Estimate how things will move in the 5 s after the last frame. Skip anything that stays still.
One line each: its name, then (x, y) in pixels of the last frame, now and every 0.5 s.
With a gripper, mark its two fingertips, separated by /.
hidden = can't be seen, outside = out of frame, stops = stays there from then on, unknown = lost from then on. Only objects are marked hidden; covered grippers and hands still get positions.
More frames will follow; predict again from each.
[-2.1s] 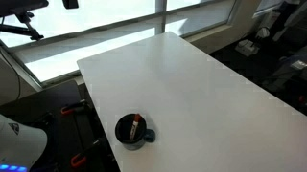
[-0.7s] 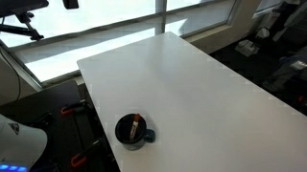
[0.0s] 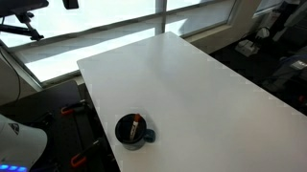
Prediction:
gripper: (74, 7)/outside (81, 21)/outside (93, 36)/(77, 11) (105, 45)/(91, 20) (107, 48)/(93, 24) (116, 65)/(103, 41) (116, 64)/(103, 40) (117, 76)/(107, 52) (118, 88)/(109, 63) (118, 88)/(109, 64) (117, 90)/(109, 66)

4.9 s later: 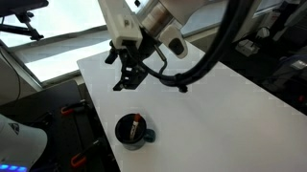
gripper: (117, 89)/(109, 65) (123, 97)/(115, 74) (139, 103)/(131, 81) (139, 103)/(131, 80) (137, 108)/(130, 85) (135, 116)/(129, 93) (134, 118)/(128, 95) (134, 123)/(129, 100) (135, 129)/(131, 104) (135, 130)/(131, 106) (133, 129)/(130, 110)

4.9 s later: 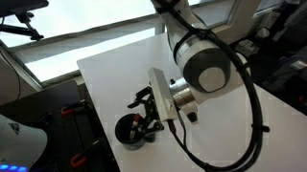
dark teal mug: (133, 132) (133, 132) (133, 132) (133, 132) (130, 132) (127, 133) (126, 133) (125, 132) (127, 130) stops
white marker with red cap: (135, 127) (135, 127) (135, 127) (135, 127) (132, 126) (128, 126) (127, 126) (127, 125) (131, 121) (130, 128) (127, 130)
gripper: (133, 129)/(130, 108) (132, 128)/(129, 111) (134, 132)/(130, 108) (134, 133)/(131, 109) (133, 126)/(131, 116) (134, 123)/(133, 117) (134, 122)/(134, 118) (135, 122)/(134, 118) (138, 120)/(138, 115) (146, 117)/(146, 113) (143, 120)/(143, 106)

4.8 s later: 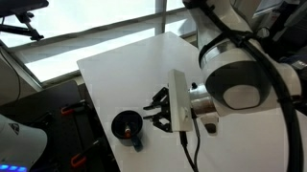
gripper: (146, 118)/(145, 110) (140, 123)/(140, 101) (148, 115)/(143, 89) (138, 84)/(123, 64) (134, 84)/(116, 66) (147, 86)/(127, 70) (177, 67)/(149, 60) (175, 64)/(147, 58) (168, 67)/(141, 61) (157, 82)/(131, 74) (157, 78)/(131, 70)

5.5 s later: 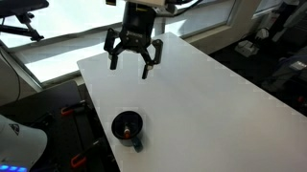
gripper: (143, 77)/(115, 69) (147, 75)/(119, 67) (141, 78)/(115, 70) (124, 96)/(99, 86) (123, 97)/(98, 87) (130, 102)/(106, 90) (138, 111)/(115, 98) (138, 112)/(115, 99) (137, 116)/(114, 103) (134, 122)/(114, 108) (130, 122)/(117, 113)

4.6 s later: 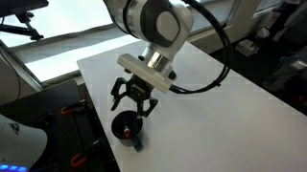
dark teal mug: (128, 129) (128, 129) (128, 129) (128, 129) (128, 129) (128, 129) (128, 129) (128, 129) (129, 129) (135, 129) (135, 129)
white marker with red cap: (127, 130) (127, 130) (127, 130) (127, 130) (127, 130) (127, 130) (127, 130) (127, 130) (128, 130) (134, 130) (137, 129)
gripper: (132, 122)/(114, 110) (132, 123)/(116, 112) (136, 125)/(115, 110) (136, 126)/(116, 112) (135, 128)/(115, 113) (134, 129)/(114, 115) (132, 130)/(114, 116) (130, 128)/(114, 115) (129, 126)/(113, 114) (141, 128)/(120, 113) (142, 127)/(121, 113)

